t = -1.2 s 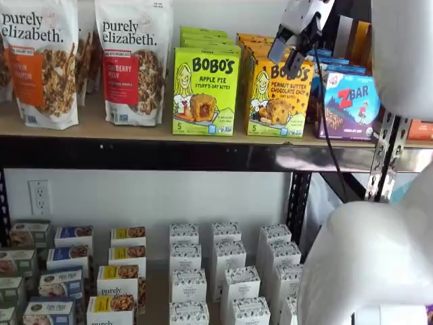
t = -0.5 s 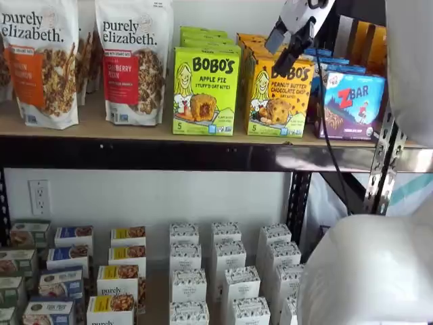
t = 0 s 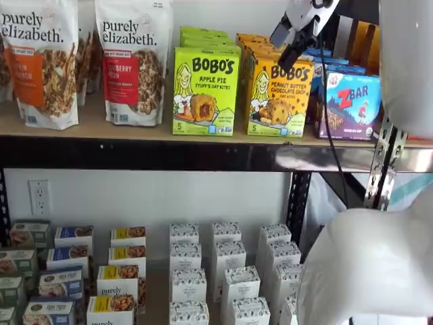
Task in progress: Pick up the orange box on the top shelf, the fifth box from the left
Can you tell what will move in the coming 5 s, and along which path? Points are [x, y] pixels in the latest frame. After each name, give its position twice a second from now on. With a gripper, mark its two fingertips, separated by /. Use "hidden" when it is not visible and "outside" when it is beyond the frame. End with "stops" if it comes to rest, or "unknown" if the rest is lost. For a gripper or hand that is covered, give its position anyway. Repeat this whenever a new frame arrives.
white robot gripper with black fingers: [284, 68]/[275, 43] [285, 66]/[277, 41] [289, 73]/[280, 48] [289, 82]/[280, 56] [287, 91]/[279, 64] [286, 95]/[278, 68] [282, 96]/[275, 69] [280, 95]/[273, 68] [278, 94]/[272, 67] [280, 94]/[274, 68] [285, 94]/[278, 68]

